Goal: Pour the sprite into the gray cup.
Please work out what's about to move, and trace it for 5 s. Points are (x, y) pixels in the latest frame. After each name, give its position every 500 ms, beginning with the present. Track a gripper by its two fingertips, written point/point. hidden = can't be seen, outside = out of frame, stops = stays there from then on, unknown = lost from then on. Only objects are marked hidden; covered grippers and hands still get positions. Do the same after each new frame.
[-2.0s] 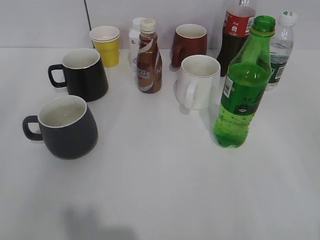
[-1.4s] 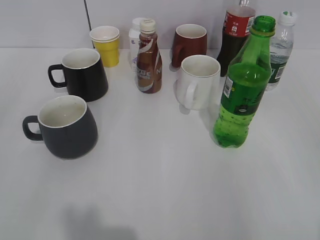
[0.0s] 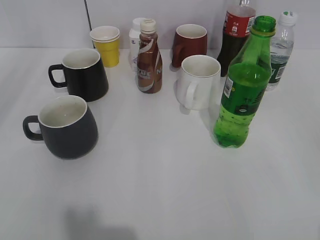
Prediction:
gray mug: (65, 127) (65, 127) (65, 127) (65, 127) (65, 127) (66, 128) (68, 129) (71, 128) (72, 129) (74, 130) (74, 131)
robot's left gripper: outside outside outside/(4, 125) (22, 134)/(37, 138) (18, 127)/(36, 130) (37, 119)/(40, 119) (44, 116)/(47, 117) (49, 113)/(51, 113) (49, 113)/(51, 114) (52, 114)/(54, 115) (52, 114)/(54, 115)
robot's right gripper: outside outside outside outside outside outside outside outside (306, 112)/outside (271, 145)/(293, 142) (236, 169)/(254, 162)

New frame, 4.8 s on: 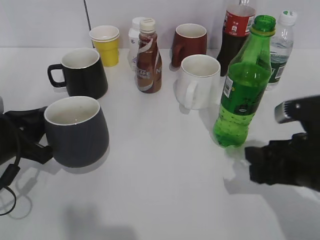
gray mug: (74, 131) (74, 131) (75, 131) (76, 133) (80, 129) (86, 119) (102, 121) (110, 125) stops
green Sprite bottle: (244, 86) (244, 86) (244, 86) (244, 86) (231, 73) (207, 51) (188, 49) (182, 46) (185, 44) (191, 43) (188, 47)
robot's left gripper: (52, 114)/(54, 115) (52, 114)/(54, 115) (52, 114)/(54, 115) (55, 115)/(57, 116) (56, 116)/(58, 117) (60, 97)/(62, 98) (82, 82)/(84, 84) (92, 91)/(94, 93) stops
robot's right gripper: (251, 153)/(271, 149) (227, 190)/(240, 182) (239, 140)/(263, 134) (232, 119)/(266, 109) (211, 104)/(242, 99) (197, 77)/(218, 61) (185, 67)/(196, 41) (193, 55)/(200, 27) (201, 42)/(204, 14) (206, 35)/(205, 8) (208, 30)/(207, 2)

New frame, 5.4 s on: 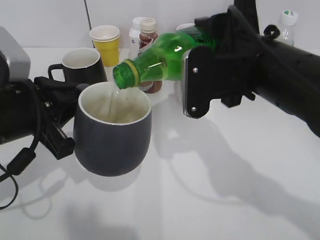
gray mug: (110, 127) (103, 116) (96, 105) (93, 106) (92, 115) (91, 125) stops
green Sprite bottle: (186, 51) (199, 51) (211, 52) (224, 54) (237, 56) (249, 60) (246, 87) (247, 92) stops
robot's left gripper: (91, 93)/(93, 95) (82, 83)/(84, 85) (57, 72)/(60, 73) (68, 104)/(70, 104) (55, 112)/(64, 115) (48, 117)/(59, 122) (43, 106)/(55, 111) (38, 97)/(50, 101) (11, 70)/(25, 75) outside outside
robot's right gripper: (202, 50)/(204, 23) (181, 87)/(193, 64) (188, 71)/(208, 62) (193, 73)/(212, 64) (193, 73)/(212, 64) (225, 82)/(245, 76) (220, 107)/(240, 100) (218, 89)/(250, 78) (253, 20)/(294, 6) outside outside

